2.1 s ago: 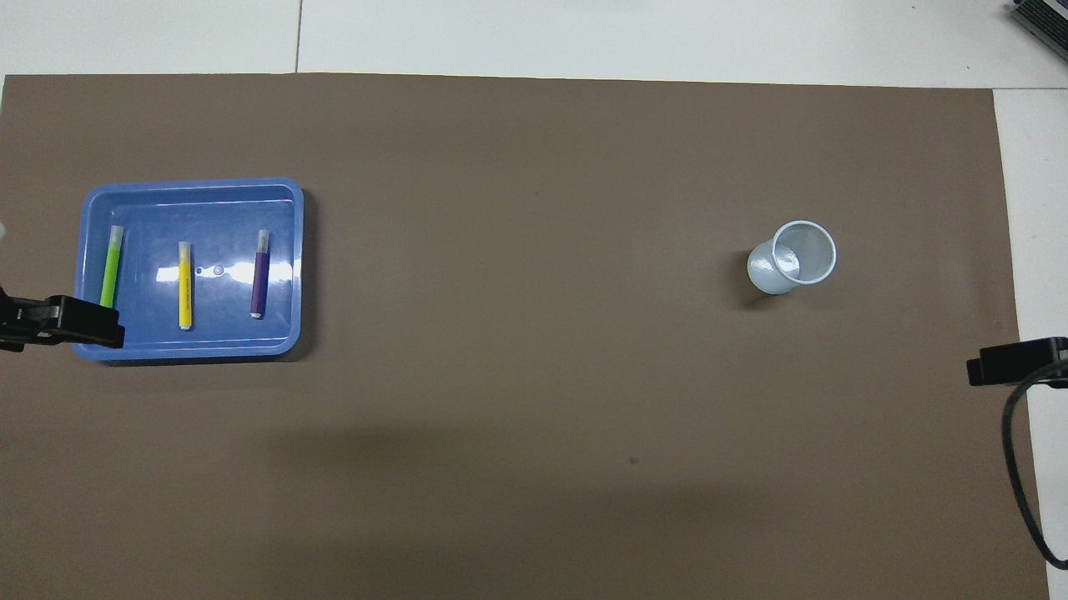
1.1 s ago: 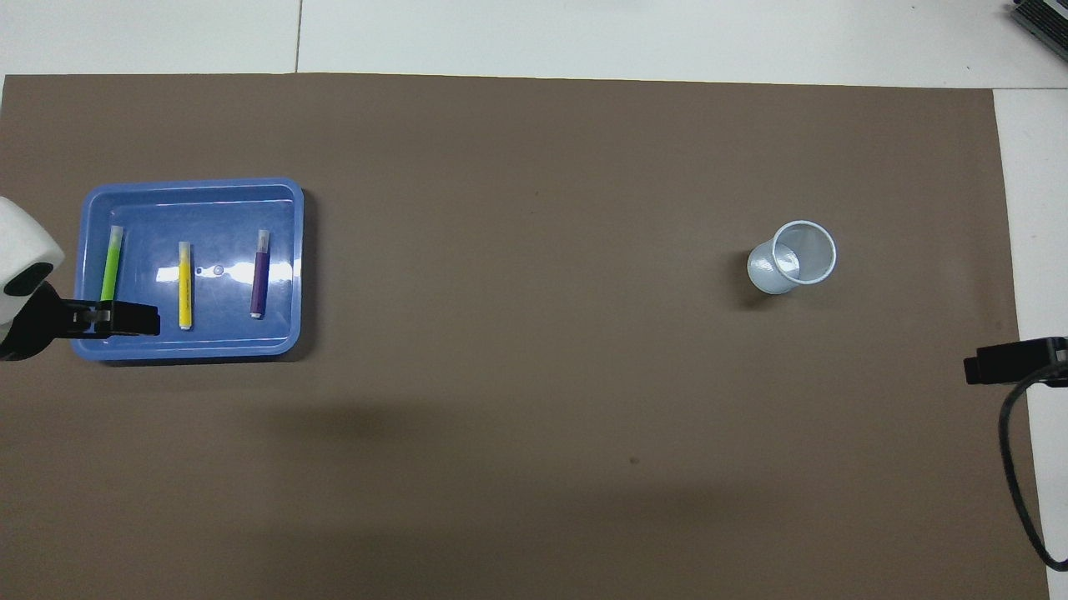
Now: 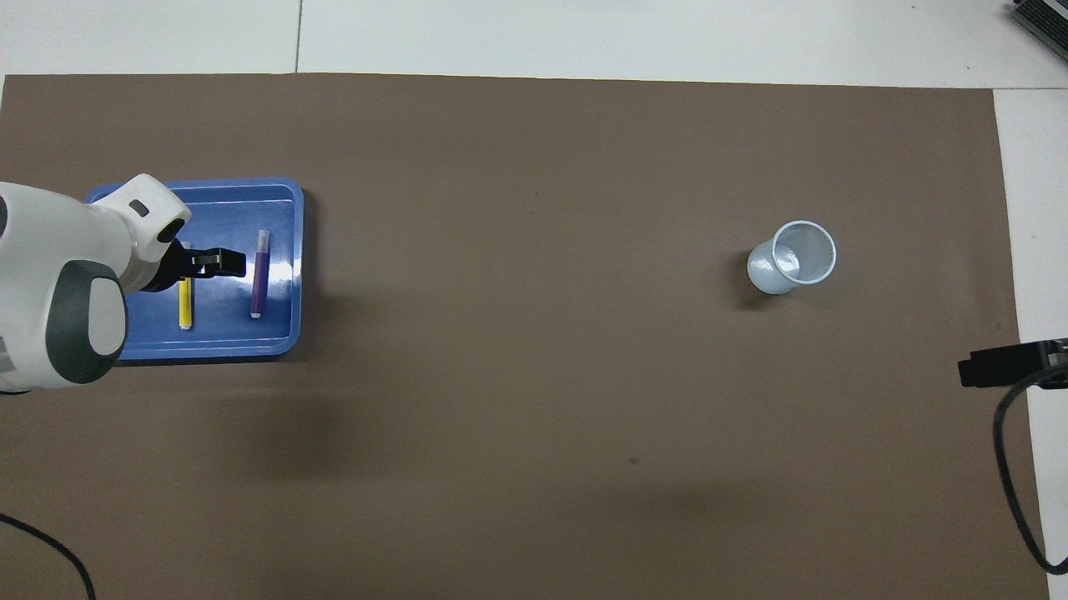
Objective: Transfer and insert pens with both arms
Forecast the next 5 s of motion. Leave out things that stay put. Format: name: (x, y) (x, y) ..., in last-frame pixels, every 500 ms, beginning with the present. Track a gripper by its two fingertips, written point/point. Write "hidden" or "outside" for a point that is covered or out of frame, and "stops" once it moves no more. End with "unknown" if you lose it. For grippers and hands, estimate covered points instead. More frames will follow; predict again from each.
purple pen: (260, 273) (260, 273) (260, 273) (260, 273) (260, 273) (259, 273) (261, 272) (276, 265) (306, 258) (344, 254) (430, 249)
robot's left gripper: (240, 267)/(183, 271) (261, 266)/(216, 269) (272, 264)/(236, 263) (274, 263)/(240, 262) (270, 264)/(250, 263) (266, 264)/(255, 264) (267, 265)/(256, 264) (281, 254)/(271, 256) (312, 240)/(304, 248) (374, 243)/(368, 254) (443, 236)/(439, 248)
robot's right gripper: outside/(970, 376) (1057, 367)/(958, 375) (1003, 343)/(915, 352) (943, 337)/(868, 340) (879, 354)/(813, 330) (865, 352)/(801, 326) (867, 352)/(802, 335) (869, 352)/(803, 335) (868, 352)/(803, 336) (757, 336)/(689, 313) (665, 308)/(610, 265)

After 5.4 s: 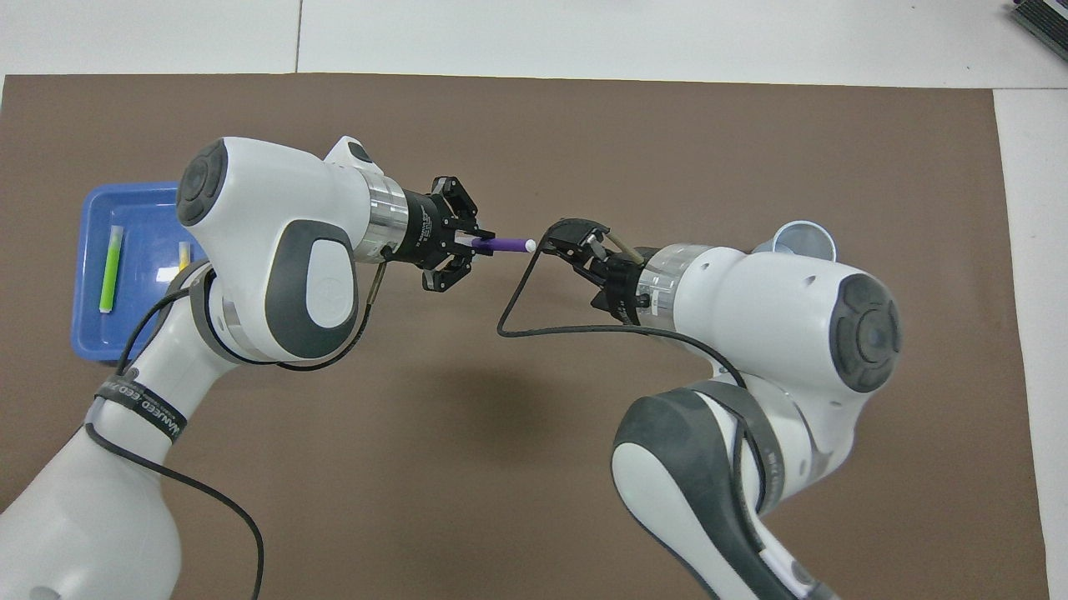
purple pen: (497, 245) (515, 252) (533, 265) (546, 270) (546, 267) (546, 267) (546, 267) (544, 267) (544, 267) (552, 271) (681, 276)
robot's left gripper: (487, 235)/(485, 248) (515, 238)/(514, 252) (535, 254)/(534, 267) (538, 261)/(537, 274) (537, 259)/(536, 272) (537, 259)/(536, 272) (535, 258)/(534, 271) (535, 259)/(534, 272) (536, 258)/(534, 273) (534, 236)/(530, 289) (493, 202)/(483, 275)
robot's right gripper: (599, 296)/(553, 246) (571, 294)/(527, 245) (572, 288)/(531, 244) (582, 276)/(547, 238) (584, 267)/(557, 238) (576, 268)/(555, 246) (571, 269)/(555, 252) (566, 267)/(556, 258) (565, 267)/(556, 258) (581, 268)/(572, 259) (696, 265)/(684, 259)

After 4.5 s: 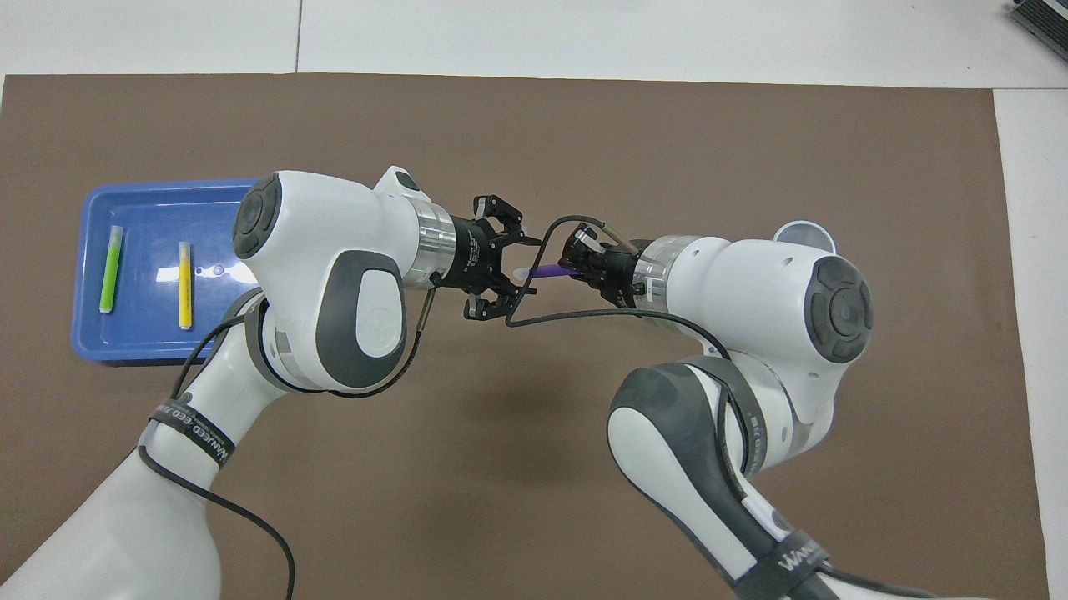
purple pen: (552, 272) (693, 277) (803, 285) (846, 270) (846, 253) (833, 245) (815, 254) hidden hidden hidden hidden
robot's left gripper: (533, 233)/(528, 290) (489, 202)/(477, 274) (413, 209)/(377, 261) (384, 231)/(330, 261) (275, 227)/(215, 240) (216, 231)/(157, 234) (193, 244)/(139, 241) (196, 263)/(152, 260) (200, 274)/(168, 271) (188, 276)/(172, 275) (181, 272)/(170, 271)
robot's right gripper: (586, 268)/(576, 259) (711, 266)/(699, 260) (838, 270)/(825, 267) (880, 251)/(865, 251) (874, 232)/(859, 232) (856, 226)/(842, 226) (865, 229)/(823, 229) (864, 245)/(796, 237) (798, 268)/(733, 251) (700, 279)/(637, 252) (697, 279)/(634, 252)

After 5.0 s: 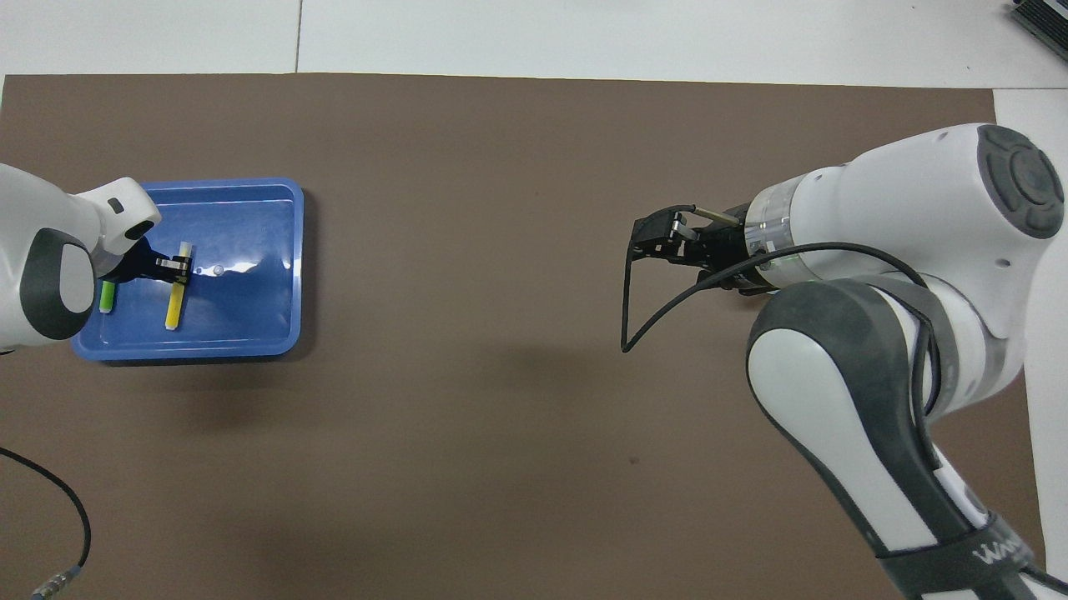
yellow pen: (179, 285) (197, 270) (232, 265) (348, 260) (425, 260) (487, 261) (519, 265) (530, 276) (533, 280) stops
robot's left gripper: (182, 273)/(172, 272) (201, 256)/(191, 257) (265, 247)/(256, 254) (347, 247)/(341, 257) (433, 249)/(429, 261) (495, 250)/(493, 262) (534, 262)/(532, 275) (539, 271)/(536, 284) stops
robot's right gripper: (697, 280)/(634, 253) (714, 271)/(652, 241) (707, 273)/(644, 245) (707, 274)/(645, 244) (648, 281)/(588, 241) (606, 291)/(557, 238) (574, 304)/(537, 262) (573, 307)/(544, 276) (569, 304)/(548, 280) (575, 299)/(556, 277) (571, 291)/(560, 279)

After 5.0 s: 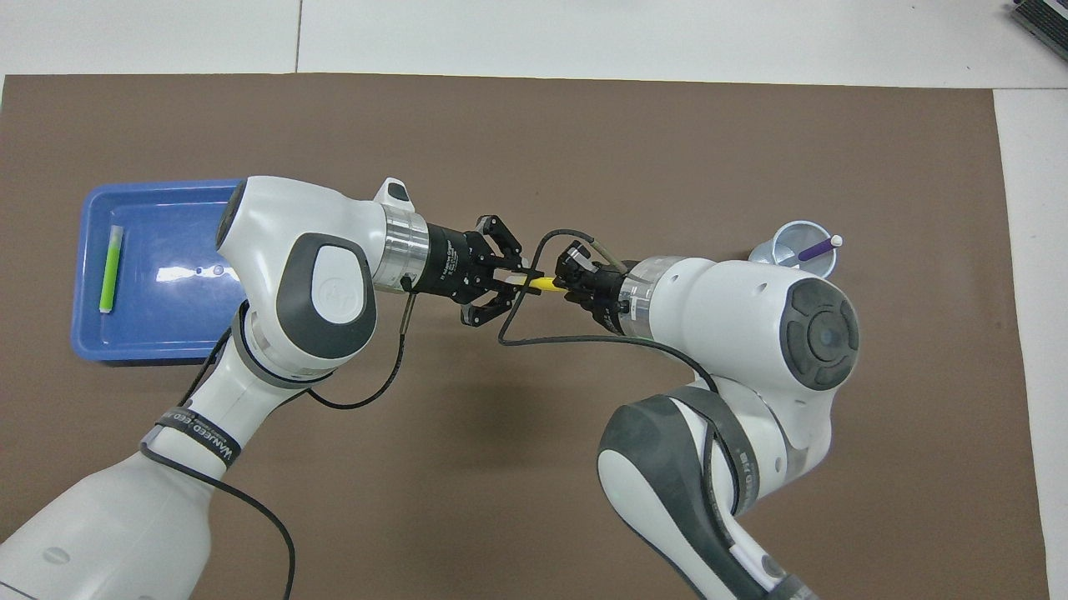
yellow pen: (537, 282) (537, 282) (562, 279) (706, 311) (801, 317) (849, 298) (857, 271) (845, 253) (817, 247) (810, 248) (802, 254)
robot's left gripper: (538, 274)/(536, 286) (539, 274)/(537, 286) (531, 232)/(521, 301) (486, 219)/(464, 287) (433, 235)/(388, 284) (325, 235)/(267, 264) (228, 248)/(160, 255) (218, 257)/(152, 257) (181, 251)/(118, 244) (168, 255)/(108, 253) (164, 259)/(107, 259)
robot's right gripper: (572, 292)/(560, 278) (568, 289)/(559, 279) (593, 286)/(584, 276) (727, 310)/(715, 302) (848, 312)/(834, 306) (896, 291)/(880, 288) (891, 262)/(875, 259) (878, 243)/(863, 241) (848, 236)/(833, 234) (836, 238)/(822, 237) (829, 244)/(815, 243)

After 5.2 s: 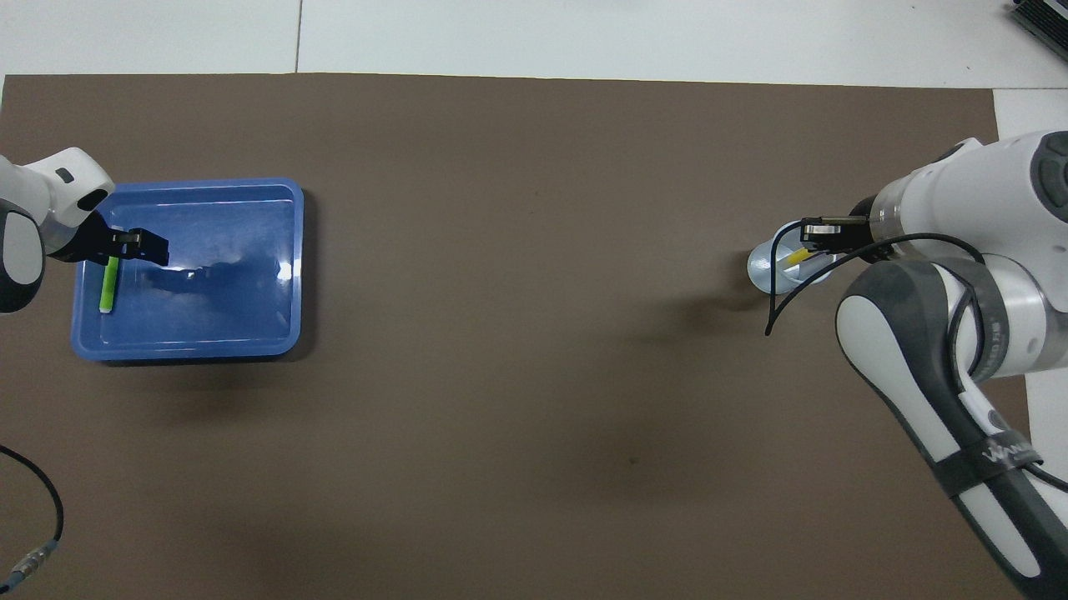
robot's left gripper: (162, 257)/(106, 257) (155, 250)/(99, 249) (152, 252)/(97, 250) (142, 258)/(88, 256) (142, 260)/(89, 258) (144, 262)/(92, 259) (147, 265)/(95, 262) (143, 266)/(92, 264) (145, 271)/(95, 268) stops
robot's right gripper: (827, 246)/(813, 245) (850, 248)/(793, 240) (837, 254)/(769, 240) (761, 271)/(692, 256) (745, 277)/(674, 262) (734, 282)/(664, 263) (724, 287)/(654, 267) stops

